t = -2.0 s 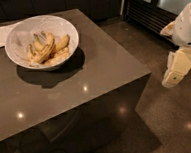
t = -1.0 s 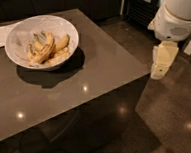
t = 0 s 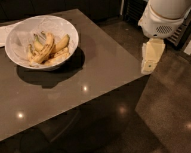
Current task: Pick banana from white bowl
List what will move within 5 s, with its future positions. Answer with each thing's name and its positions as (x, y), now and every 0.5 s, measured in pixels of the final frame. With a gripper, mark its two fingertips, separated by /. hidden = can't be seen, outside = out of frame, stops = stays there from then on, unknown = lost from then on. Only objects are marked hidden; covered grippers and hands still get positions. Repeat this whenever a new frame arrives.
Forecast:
robot gripper: (146, 73)/(139, 24) (134, 64)/(130, 19) (129, 60)/(125, 15) (125, 57)/(120, 12) (115, 51)/(106, 7) (115, 51)/(105, 6) (111, 49)/(97, 4) (103, 48)/(85, 6) (102, 47)/(81, 6) (93, 45)/(69, 7) (85, 42)/(55, 9)

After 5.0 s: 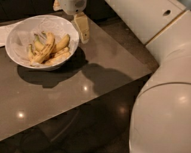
robot gripper: (85, 42)/(55, 9) (82, 41)/(52, 8) (77, 41)/(44, 9) (74, 41)/(40, 11) (70, 42)/(37, 12) (66, 40)/(30, 13) (61, 39)/(28, 16) (55, 39)/(30, 22) (50, 39)/(33, 28) (50, 42)/(36, 33) (50, 45)/(38, 38)

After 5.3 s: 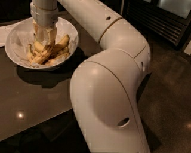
robot gripper: (50, 47)/(40, 41) (56, 47)/(40, 38) (65, 46)/(34, 30) (64, 44)/(32, 28) (58, 41)/(37, 32) (56, 42)/(37, 35) (53, 44)/(37, 39) (53, 46)/(42, 42) (53, 48)/(43, 44) (52, 48)/(42, 44) (52, 49)/(41, 46)

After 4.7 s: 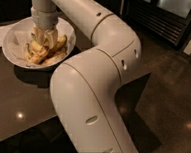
brown-spotted banana: (42, 51) (43, 52) (43, 53) (43, 53) (43, 53) (42, 52) (39, 48) (39, 46) (39, 44) (41, 43) (44, 43)
robot gripper: (51, 48)/(41, 45) (52, 50)/(41, 46) (53, 51)/(42, 48) (52, 53)/(42, 49) (53, 53)/(42, 49) (52, 51)/(42, 47) (50, 47)/(40, 43) (51, 45)/(41, 41) (52, 44)/(41, 39) (54, 43)/(44, 37) (59, 43)/(50, 36)

